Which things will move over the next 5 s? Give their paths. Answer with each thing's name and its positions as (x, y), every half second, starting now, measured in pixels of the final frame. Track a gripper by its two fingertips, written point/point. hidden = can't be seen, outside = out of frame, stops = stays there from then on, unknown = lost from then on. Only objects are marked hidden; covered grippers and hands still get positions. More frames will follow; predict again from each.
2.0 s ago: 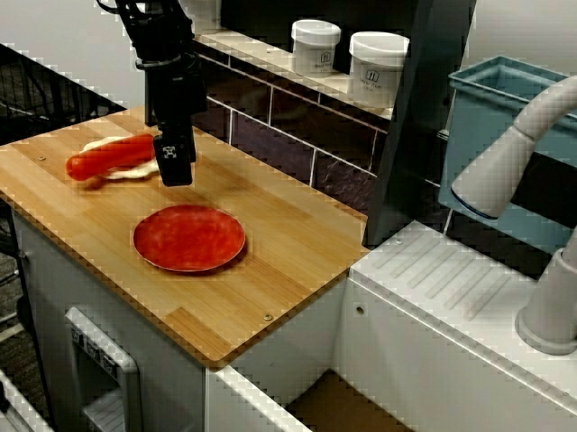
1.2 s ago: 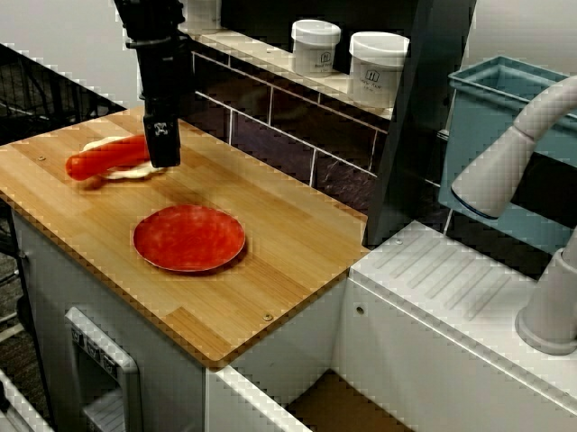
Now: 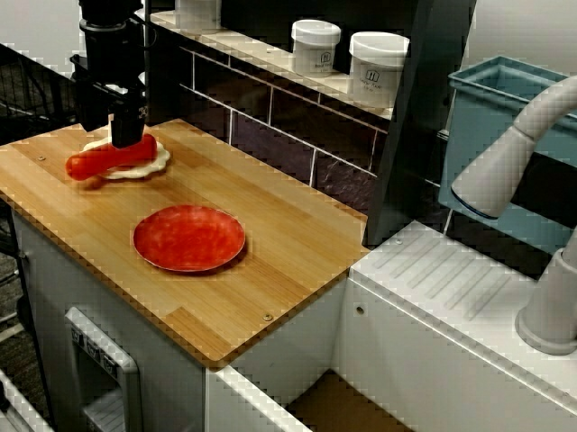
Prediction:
red toy sausage: (111, 157) (111, 157) (111, 157) (111, 157) (111, 157) (111, 157) (112, 157) (115, 140) (120, 108) (133, 109) (156, 140)
black robot gripper: (127, 144)/(94, 129) (104, 148)/(73, 131) (84, 148)/(53, 131) (91, 160)/(59, 145) (101, 160)/(66, 147) (96, 176)/(61, 162) (95, 179)/(68, 169) (93, 161)/(70, 151) (90, 127)/(73, 118) (92, 129)/(82, 118) (106, 161)/(102, 148)

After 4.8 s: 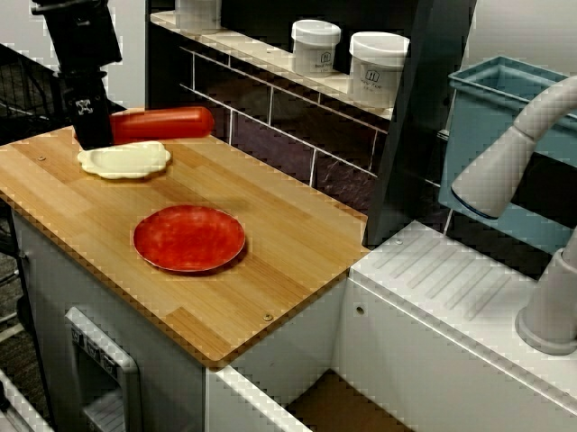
red toy sausage: (144, 125) (173, 163) (187, 194) (196, 217) (197, 219) (197, 219) (197, 221) (197, 221) (201, 222) stops
black robot gripper: (96, 147)/(90, 134) (120, 183)/(119, 168) (136, 210)/(137, 194) (146, 226)/(147, 208) (143, 207)/(145, 184) (149, 188)/(155, 164) (179, 178)/(187, 154) (201, 207)/(205, 179) (221, 227)/(222, 198) (238, 235)/(238, 207) (241, 237)/(240, 209)

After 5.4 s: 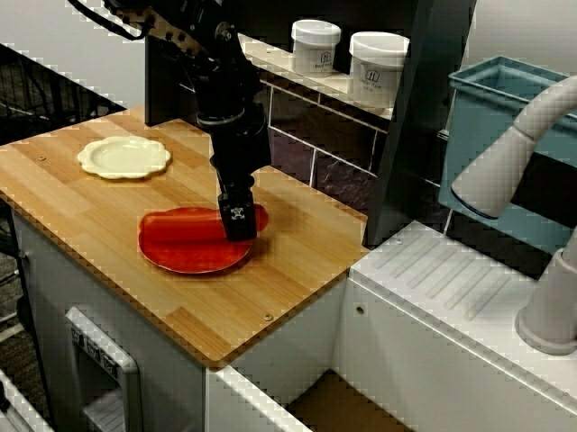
red toy sausage: (204, 224) (202, 216) (189, 203) (154, 140) (121, 106) (108, 106) (97, 126) (99, 144) (110, 155) stops
black robot gripper: (242, 239)/(239, 211) (239, 236)/(231, 217) (228, 221)/(221, 203) (194, 156)/(184, 142) (161, 117)/(150, 106) (147, 115)/(136, 105) (136, 134)/(123, 124) (132, 140)/(114, 130) (130, 134)/(108, 124) (108, 117)/(86, 109) (95, 101)/(75, 96)

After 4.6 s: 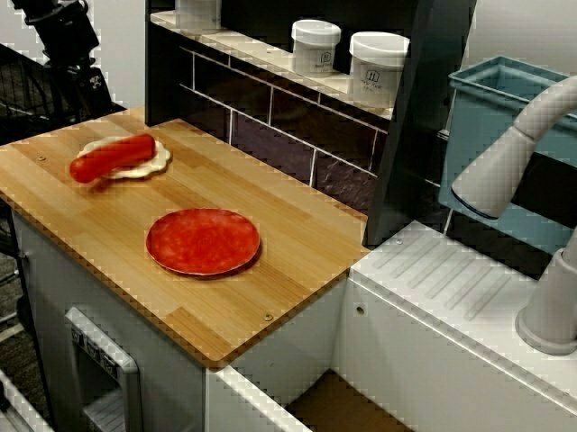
red toy sausage: (113, 158) (113, 158) (113, 158) (113, 158) (113, 158) (113, 158) (114, 159) (116, 163) (123, 171) (134, 179) (147, 187)
cream scalloped plate: (124, 158) (124, 158) (124, 158) (124, 158) (124, 158) (124, 158) (124, 160) (127, 164) (136, 173) (148, 181) (159, 188)
black robot gripper: (101, 112)/(79, 105) (93, 98)/(73, 94) (93, 116)/(74, 109) (96, 127)/(79, 117) (98, 131)/(84, 122) (101, 134)/(90, 127) (101, 139)/(92, 131) (102, 144)/(94, 137) (106, 154)/(95, 144) (116, 162)/(101, 150) (126, 169)/(110, 156)

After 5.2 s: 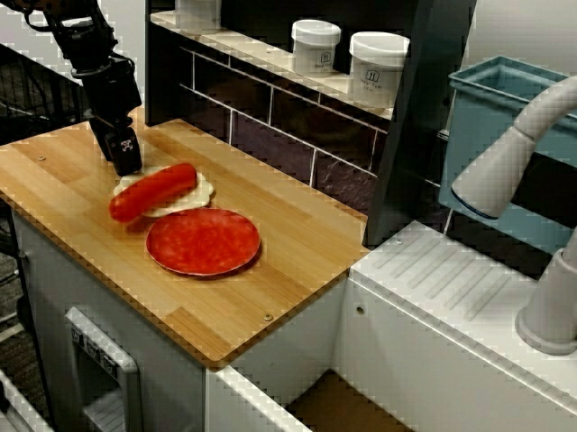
red toy sausage: (152, 191) (152, 191) (152, 190) (151, 190) (152, 191) (152, 191) (151, 191) (148, 192) (142, 163) (149, 157) (161, 164)
black robot gripper: (130, 172)/(114, 158) (115, 135)/(99, 123) (135, 130)/(117, 118) (162, 145)/(137, 132) (170, 152)/(139, 139) (172, 165)/(140, 151) (176, 191)/(142, 175) (173, 195)/(146, 181) (166, 167)/(142, 156) (174, 164)/(154, 152) (185, 173)/(169, 159)

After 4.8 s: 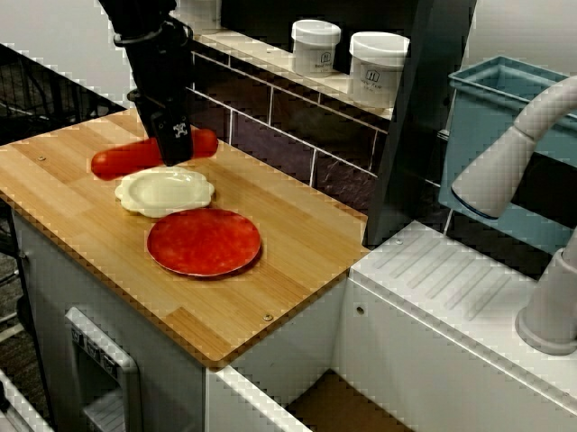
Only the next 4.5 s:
red toy sausage: (154, 154) (171, 178) (192, 208) (190, 216) (189, 224) (188, 230) stops
black robot gripper: (179, 162)/(161, 149) (196, 189)/(181, 173) (216, 220)/(204, 203) (208, 199)/(193, 181) (199, 177)/(183, 159) (191, 155)/(172, 138) (183, 133)/(163, 120) (176, 117)/(156, 107) (182, 143)/(166, 127) (196, 186)/(182, 164)

